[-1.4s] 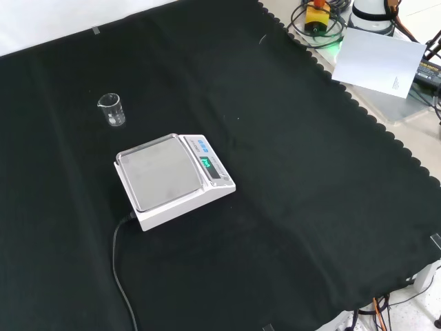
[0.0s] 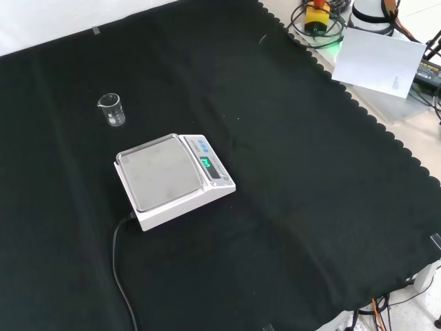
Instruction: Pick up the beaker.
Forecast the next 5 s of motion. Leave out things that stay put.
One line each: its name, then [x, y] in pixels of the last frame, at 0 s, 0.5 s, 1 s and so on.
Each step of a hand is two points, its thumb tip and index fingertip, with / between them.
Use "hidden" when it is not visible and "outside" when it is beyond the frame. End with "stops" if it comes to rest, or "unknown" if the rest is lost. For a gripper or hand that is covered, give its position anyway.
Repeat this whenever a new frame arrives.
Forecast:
white robot hand: outside [207, 28]/[171, 25] [196, 41]/[161, 36] [175, 65]/[141, 60] [151, 80]/[118, 76] [156, 82]/[124, 79] [139, 85]/[109, 83] [136, 91]/[101, 90] [133, 96]/[93, 97] [131, 102]/[91, 103] [130, 107]/[93, 110]

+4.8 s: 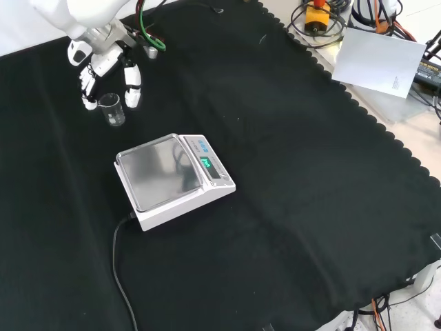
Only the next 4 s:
small glass beaker: [112, 110] [116, 105] [122, 101] [121, 93] [117, 84] [113, 74] [116, 70] [115, 67] [117, 63]
white robot hand: [131, 105]/[92, 107] [127, 105]/[103, 108] [126, 103]/[113, 104] [126, 97]/[114, 96] [123, 87]/[111, 85] [120, 77]/[108, 75] [124, 73]/[112, 71] [123, 71]/[111, 69] [126, 67]/[113, 66]

